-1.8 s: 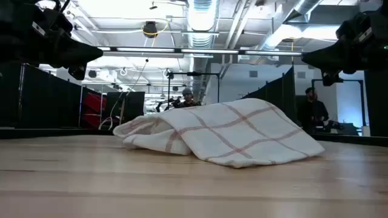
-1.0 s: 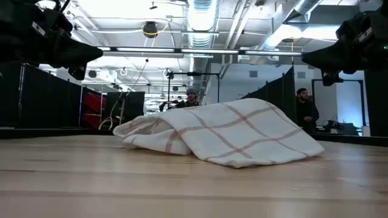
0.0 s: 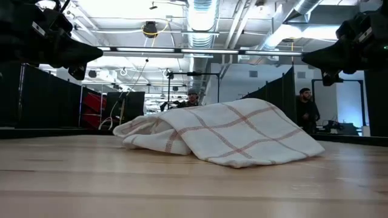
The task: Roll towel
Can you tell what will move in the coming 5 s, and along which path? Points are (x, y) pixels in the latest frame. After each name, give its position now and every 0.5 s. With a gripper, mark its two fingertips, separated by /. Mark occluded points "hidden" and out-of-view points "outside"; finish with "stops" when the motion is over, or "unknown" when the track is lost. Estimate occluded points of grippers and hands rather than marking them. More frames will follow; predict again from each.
white towel with red checks: (223, 132) (223, 132) (223, 132) (223, 132) (223, 132) (223, 132) (223, 133) (222, 133) (224, 134) (226, 134) (215, 130)
robot's left gripper: (101, 54)/(101, 54) (102, 53)/(102, 53) (106, 49)/(106, 49) (106, 48)/(106, 48) (105, 49)/(105, 49) (103, 56)/(103, 56) stops
robot's right gripper: (300, 64)/(300, 64) (300, 64)/(300, 64) (302, 1)/(302, 1) (220, 10)/(220, 10) (183, 90)/(179, 95) (181, 119)/(180, 120) (167, 98)/(167, 99) (160, 97)/(168, 102) (161, 124)/(171, 126) (170, 132)/(173, 132) (156, 112)/(157, 112)

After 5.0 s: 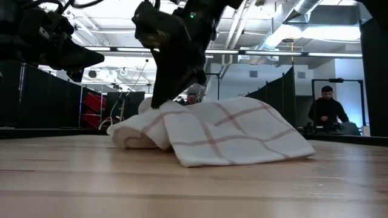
white towel with red checks: (215, 130) (215, 131) (217, 132) (219, 133) (214, 121) (217, 120) (220, 128) (223, 131) (226, 134) stops
robot's left gripper: (103, 59)/(103, 59) (102, 60)/(102, 60) (102, 60)/(102, 60) (102, 60)/(102, 60) (103, 59)/(103, 59) (100, 57)/(100, 57) (109, 55)/(109, 55) (134, 51)/(133, 48) (156, 100)/(155, 100) (150, 118)/(149, 119) (148, 123)/(147, 125)
robot's right gripper: (156, 112)/(157, 112) (156, 112)/(159, 113) (154, 111)/(157, 113) (160, 119)/(160, 119) (191, 49)/(191, 49) (249, 63)/(249, 63) (269, 105)/(269, 105) (259, 90)/(262, 96) (257, 109)/(257, 111) (268, 112)/(267, 113) (267, 112)/(266, 113)

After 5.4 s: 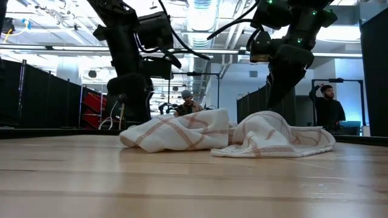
white towel with red checks: (226, 134) (226, 134) (225, 134) (225, 134) (222, 132) (217, 128) (216, 129) (223, 133) (229, 136) (233, 139) (233, 139)
robot's left gripper: (150, 124)/(149, 125) (143, 125)/(142, 124) (142, 131)/(141, 133) (141, 134)/(141, 134) (145, 104)/(145, 104) (154, 80)/(154, 80) (139, 85)/(139, 85) (132, 95)/(132, 95) (132, 95)/(130, 94) (118, 125)/(117, 126) (119, 137)/(118, 140)
robot's right gripper: (267, 112)/(266, 113) (268, 113)/(267, 114) (273, 123)/(272, 123) (273, 123)/(272, 123) (249, 108)/(249, 110) (211, 114)/(214, 117) (218, 147)/(222, 149) (229, 145)/(231, 147) (221, 106)/(224, 109) (229, 113)/(231, 116) (230, 114)/(232, 116)

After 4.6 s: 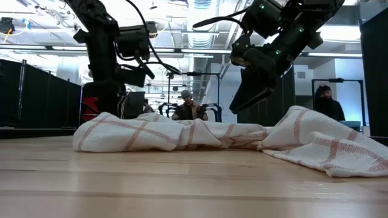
white towel with red checks: (233, 139) (233, 139) (228, 137) (203, 135) (188, 135) stops
robot's left gripper: (120, 126)/(118, 128) (124, 136)/(123, 140) (110, 110)/(110, 110) (36, 51)/(36, 51) outside (94, 100)/(85, 98) (85, 144)/(71, 140) (58, 125)/(58, 125) (87, 115)/(86, 114) (87, 136)/(76, 133) (81, 144)/(71, 142)
robot's right gripper: (229, 114)/(231, 116) (230, 114)/(232, 117) (239, 121)/(240, 123) (242, 122)/(242, 124) (247, 124)/(246, 126) (240, 119)/(239, 122) (244, 119)/(242, 122) (242, 120)/(241, 122) (244, 121)/(242, 123) (251, 124)/(248, 127) (251, 124)/(248, 127)

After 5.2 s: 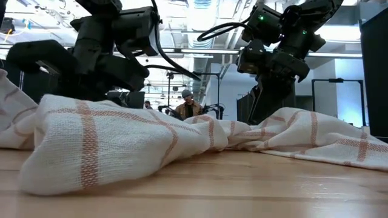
white towel with red checks: (187, 138) (181, 135) (176, 134) (174, 139) (173, 144) (168, 147) (163, 149) (161, 150) (161, 150) (165, 151) (194, 159)
robot's left gripper: (72, 142)/(70, 142) (52, 110)/(52, 110) outside outside (118, 115)/(117, 115) (100, 140)/(99, 140) (106, 133)/(105, 132) (144, 115)/(144, 115) (159, 121)/(159, 121) (165, 145)/(164, 145) (144, 145)/(144, 145)
robot's right gripper: (250, 125)/(248, 127) (247, 124)/(245, 126) (266, 143)/(264, 143) (255, 134)/(254, 135) (254, 130)/(254, 134) (251, 152)/(255, 155) (219, 141)/(222, 143) (222, 100)/(222, 105) (174, 106)/(176, 119) (148, 155)/(157, 168) (248, 186)/(246, 191)

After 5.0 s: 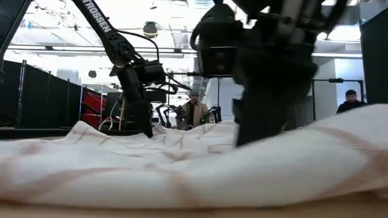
white towel with red checks: (194, 159) (200, 151) (207, 143) (210, 139) (201, 154) (197, 160) (197, 160) (197, 160) (197, 161) (200, 163) (200, 163)
robot's left gripper: (144, 145)/(144, 145) (140, 134)/(140, 134) (140, 137)/(140, 137) (142, 137)/(142, 137) (138, 129)/(138, 129) (129, 115)/(128, 115) (132, 122)/(132, 121) (132, 121)/(132, 121) (82, 136)/(81, 136) (49, 150)/(47, 150) (65, 137)/(64, 137)
robot's right gripper: (248, 186)/(246, 191) (309, 145)/(295, 150) (339, 130)/(337, 131) outside (375, 46)/(357, 71) (264, 127)/(267, 127) (262, 135)/(265, 135) (263, 147)/(265, 147) (272, 144)/(272, 144) (270, 124)/(270, 124) (265, 118)/(268, 118)

